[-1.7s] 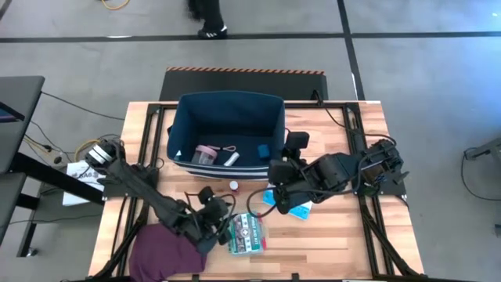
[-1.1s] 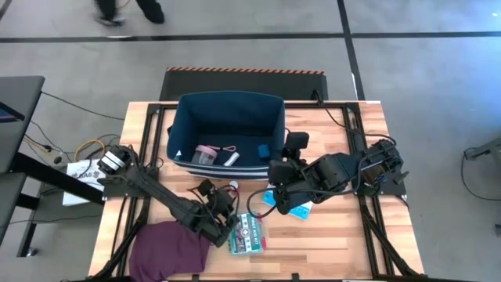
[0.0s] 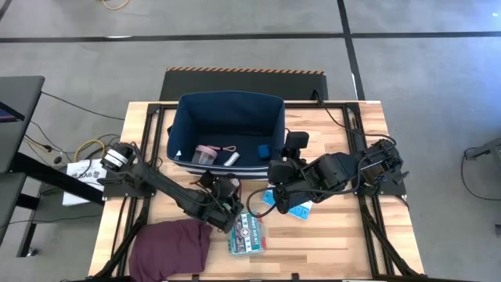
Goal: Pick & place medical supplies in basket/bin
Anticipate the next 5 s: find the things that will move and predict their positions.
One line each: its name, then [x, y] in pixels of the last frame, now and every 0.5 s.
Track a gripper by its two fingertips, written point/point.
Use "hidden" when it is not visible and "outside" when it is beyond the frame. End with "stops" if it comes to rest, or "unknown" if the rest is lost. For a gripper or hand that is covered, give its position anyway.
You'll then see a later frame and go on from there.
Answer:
small red bottle with white cap: [236, 186] [237, 186] [236, 186] [231, 198] [226, 179] [221, 161] [221, 147] [244, 155] stops
robot's left gripper: [231, 179]/[239, 186] [231, 174]/[239, 181] [232, 180]/[236, 184] [230, 192]/[233, 198] [206, 140]/[211, 145] [193, 132]/[199, 135] [202, 127]/[210, 135] [215, 148]/[220, 159] [214, 213]/[216, 226] [211, 192]/[216, 202] [218, 191]/[223, 201]

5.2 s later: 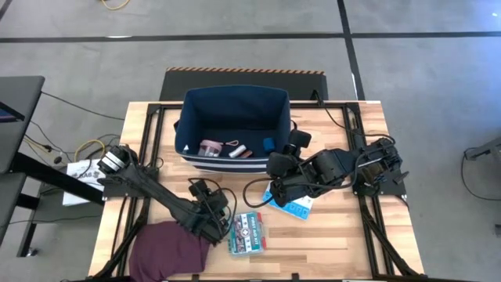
green bandage roll: hidden hidden [218, 205] [219, 204] [220, 204] [219, 203] [220, 202] [224, 189] [218, 144] hidden [232, 144]
robot's left gripper: [217, 194]/[222, 203] [217, 201]/[221, 210] [220, 212]/[221, 222] [219, 205]/[220, 213] [220, 202]/[220, 211] [216, 197]/[217, 206] [217, 199]/[217, 202] [229, 197]/[229, 197] [207, 122]/[208, 123] [221, 121]/[224, 125] [224, 122]/[229, 129]
robot's right gripper: [273, 157]/[276, 150] [273, 157]/[276, 150] [273, 157]/[276, 150] [273, 157]/[276, 150] [273, 158]/[276, 151] [273, 160]/[276, 153] [278, 188]/[279, 181] [279, 192]/[280, 184] stops

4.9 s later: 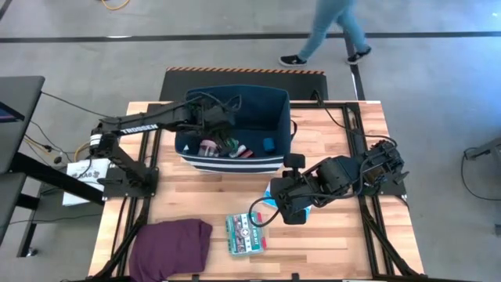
green bandage roll: [232, 144] hidden [217, 135] stops
robot's left gripper: [222, 125]/[227, 132] [236, 148]/[237, 156] [226, 202]/[226, 206] [233, 221]/[233, 223] [231, 213]/[232, 216] [225, 211]/[225, 214] [224, 213]/[224, 215] stops
robot's right gripper: [279, 193]/[280, 185] [280, 193]/[280, 185] [285, 207]/[286, 200] [278, 221]/[281, 215] [263, 227]/[267, 223] [260, 238]/[264, 234] [259, 234]/[264, 230] [259, 230]/[264, 226] [257, 234]/[262, 231] [257, 234]/[263, 231] [255, 229]/[259, 226]

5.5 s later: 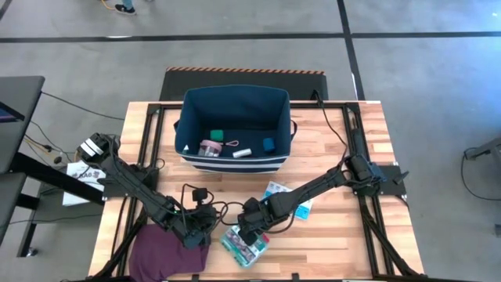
teal first aid kit: [245, 244] [250, 228] [247, 160] [252, 130] [258, 129] [252, 134] [247, 138] stops
robot's left gripper: [221, 214]/[221, 216] [214, 211]/[215, 214] [199, 185]/[200, 188] [199, 173]/[200, 176] [199, 177]/[200, 180] [199, 176]/[200, 179] [198, 174]/[200, 177] [199, 176]/[200, 178] [201, 184]/[201, 188] [249, 218]/[249, 218] [297, 202]/[297, 202]
robot's right gripper: [256, 228]/[256, 227] [258, 215]/[258, 215] [259, 171]/[259, 171] [270, 104]/[270, 104] [270, 119]/[270, 118] [267, 125]/[269, 119] [266, 121]/[270, 111] [274, 144]/[277, 134] [280, 195]/[282, 185] [291, 222]/[294, 214] [290, 217]/[293, 210]

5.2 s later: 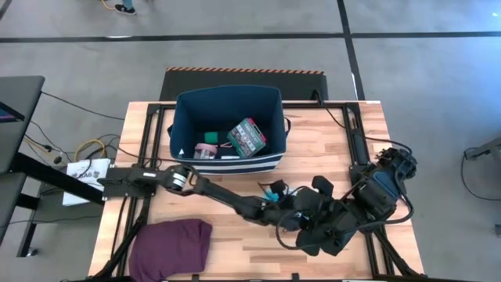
blue and white pill organizer: [287, 201] [277, 211] [262, 226] stops
robot's left gripper: [299, 198]/[299, 198] [286, 214]/[286, 214] [262, 233]/[262, 233] [238, 229]/[238, 229] [230, 230]/[230, 230] [231, 236]/[231, 236] [236, 240]/[236, 240] [252, 241]/[252, 241] [255, 241]/[255, 241] stops
robot's right gripper: [290, 218]/[293, 210] [287, 211]/[289, 204] [283, 204]/[286, 197] [283, 202]/[286, 196] [275, 200]/[277, 194] [312, 174]/[315, 167] [308, 209]/[309, 204] [296, 225]/[296, 220] [287, 231]/[288, 223] stops

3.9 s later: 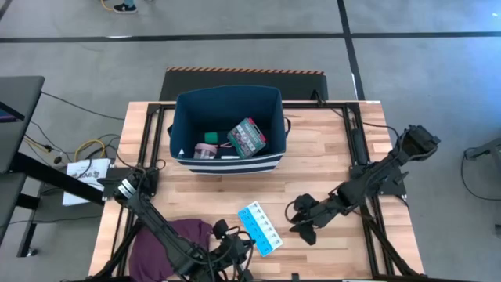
robot's left gripper: [255, 241]/[255, 241] [255, 241]/[255, 241] [255, 241]/[255, 241] [260, 245]/[260, 245] [259, 241]/[259, 241] [255, 236]/[255, 236] [251, 235]/[251, 235] [252, 236]/[252, 236] [252, 236]/[252, 236] [255, 230]/[255, 230] [252, 238]/[252, 238]
robot's right gripper: [290, 230]/[291, 222] [285, 230]/[286, 224] [285, 232]/[287, 223] [280, 224]/[284, 215] [277, 223]/[281, 214] [269, 230]/[273, 222] [265, 228]/[270, 221] [265, 228]/[270, 221] [262, 229]/[266, 222] [260, 234]/[264, 227] [259, 236]/[261, 232]

